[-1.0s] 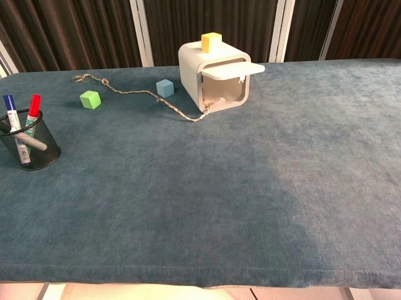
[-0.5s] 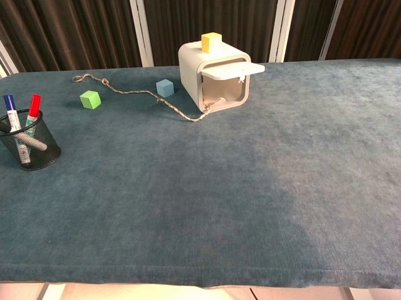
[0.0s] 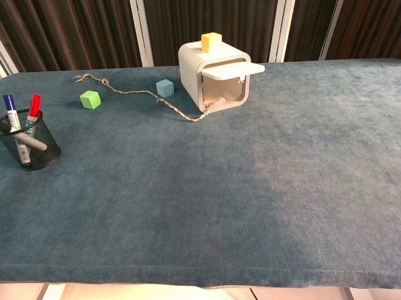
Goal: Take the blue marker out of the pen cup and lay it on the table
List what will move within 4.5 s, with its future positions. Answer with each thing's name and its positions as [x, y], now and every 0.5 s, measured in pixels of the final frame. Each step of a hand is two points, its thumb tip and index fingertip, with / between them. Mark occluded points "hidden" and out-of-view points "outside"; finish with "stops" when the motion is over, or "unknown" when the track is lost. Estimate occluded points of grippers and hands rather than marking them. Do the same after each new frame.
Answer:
blue-capped white marker: [17, 130] [17, 130] [17, 130] [16, 129] [9, 120] [1, 91] [83, 77] [129, 108] [153, 145] [152, 146]
left robot hand: outside [2, 106]/[13, 85] [7, 110]/[19, 99] [7, 107]/[15, 101] [0, 104]/[4, 99] outside [80, 74]/[81, 66] [130, 106]/[133, 97] [76, 86]/[87, 24] outside

